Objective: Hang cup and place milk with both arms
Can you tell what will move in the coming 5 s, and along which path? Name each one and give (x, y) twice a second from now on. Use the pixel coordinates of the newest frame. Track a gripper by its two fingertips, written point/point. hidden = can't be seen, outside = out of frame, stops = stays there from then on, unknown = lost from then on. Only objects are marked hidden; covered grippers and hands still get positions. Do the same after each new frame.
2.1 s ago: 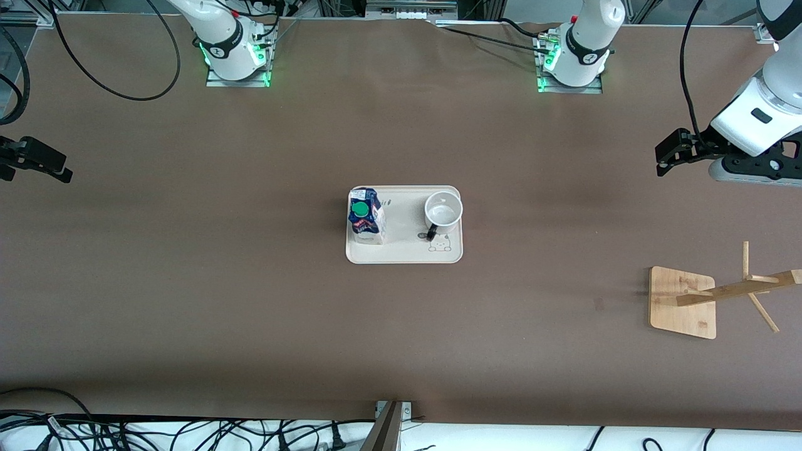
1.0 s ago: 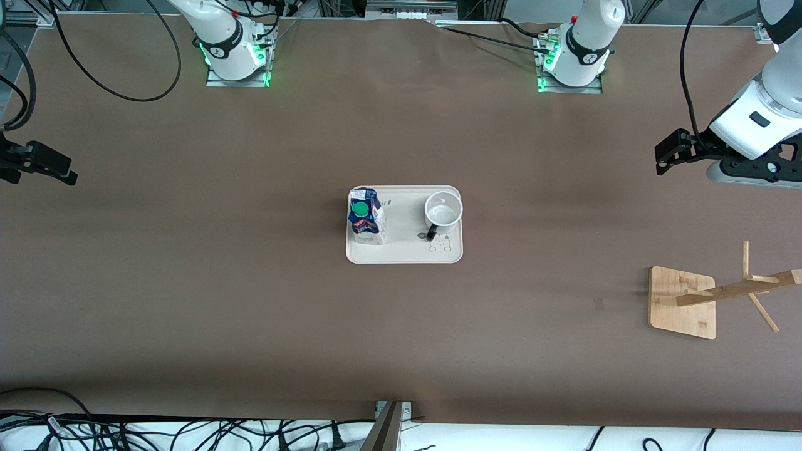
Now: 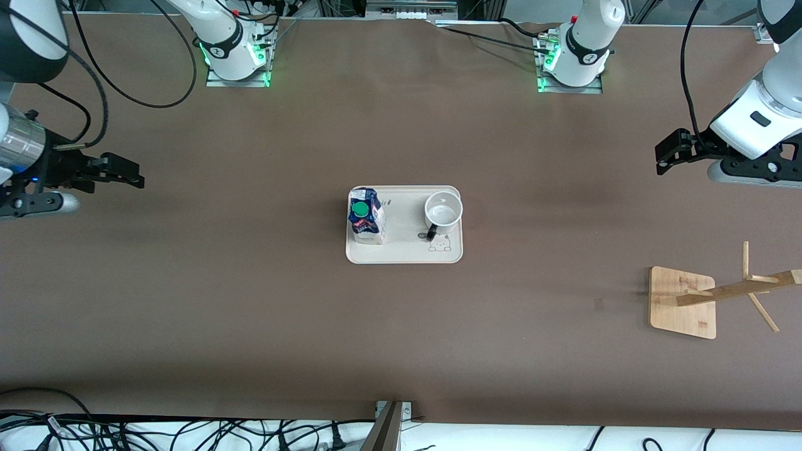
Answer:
robot's right gripper: (95, 188)/(141, 184) (146, 203)/(190, 204) (210, 203)/(249, 217) (245, 206)/(279, 225) (283, 200)/(324, 202) (295, 203)/(336, 203) (327, 202)/(366, 198) (333, 202)/(372, 198) (348, 215)/(385, 213) (347, 217)/(384, 216) (358, 218)/(375, 218)

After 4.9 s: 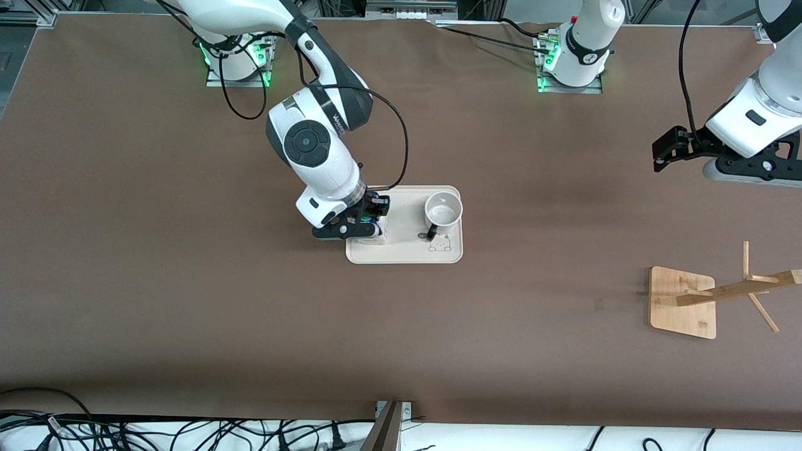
blue and white milk carton: (366, 214) (363, 213) (341, 213) (280, 216) (224, 215) (208, 211) (209, 222) (213, 230) stops
white cup with black handle: (442, 212) (442, 212) (442, 212) (442, 212) (442, 212) (442, 212) (445, 213) (457, 217) (539, 232) (607, 248) (666, 248)
robot's left gripper: (658, 167)/(711, 172) (657, 165)/(710, 170) (623, 160)/(673, 168) (526, 172)/(570, 182) (428, 201)/(464, 213) (414, 195)/(445, 207) (425, 199)/(441, 206) (429, 205)/(431, 206) (510, 223)/(513, 223) (594, 241)/(597, 241) (653, 238)/(656, 239)
robot's right gripper: (358, 218)/(375, 217) (356, 219)/(373, 218) (344, 200)/(361, 199) (252, 217)/(271, 217) (205, 212)/(224, 212) (187, 213)/(205, 212) (193, 225)/(210, 225) (194, 229)/(213, 229) (180, 228)/(219, 228) (145, 205)/(185, 207) (104, 188)/(148, 190)

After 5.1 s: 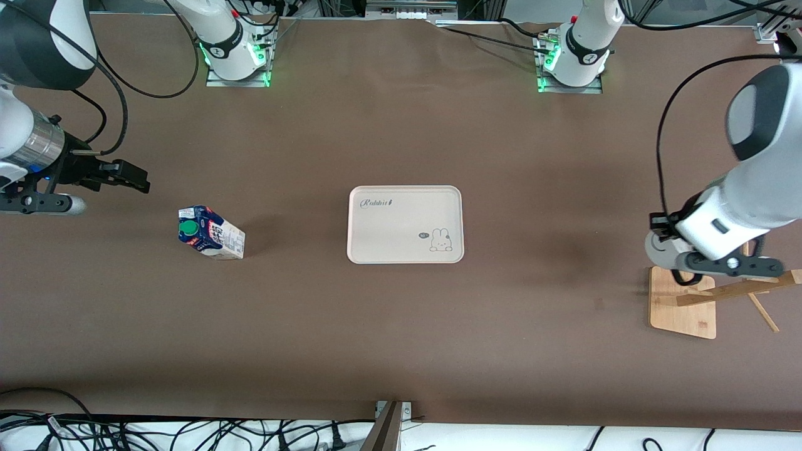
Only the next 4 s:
white cup with black handle: (673, 248) (700, 246) (720, 247) (734, 253) (752, 252) (758, 252) stops
robot's left gripper: (660, 236)/(664, 237) (690, 231)/(693, 232) (713, 233)/(716, 233) (724, 239)/(728, 240) (746, 238)/(749, 239) (754, 237)/(759, 238) (725, 234)/(761, 240) (661, 208)/(711, 209) (652, 205)/(704, 205)
robot's right gripper: (101, 187)/(146, 189) (89, 180)/(135, 183) (71, 183)/(119, 182) (45, 181)/(95, 179) (27, 175)/(78, 176) (2, 170)/(57, 173) (7, 167)/(62, 169) (6, 166)/(60, 168) (14, 167)/(69, 169)

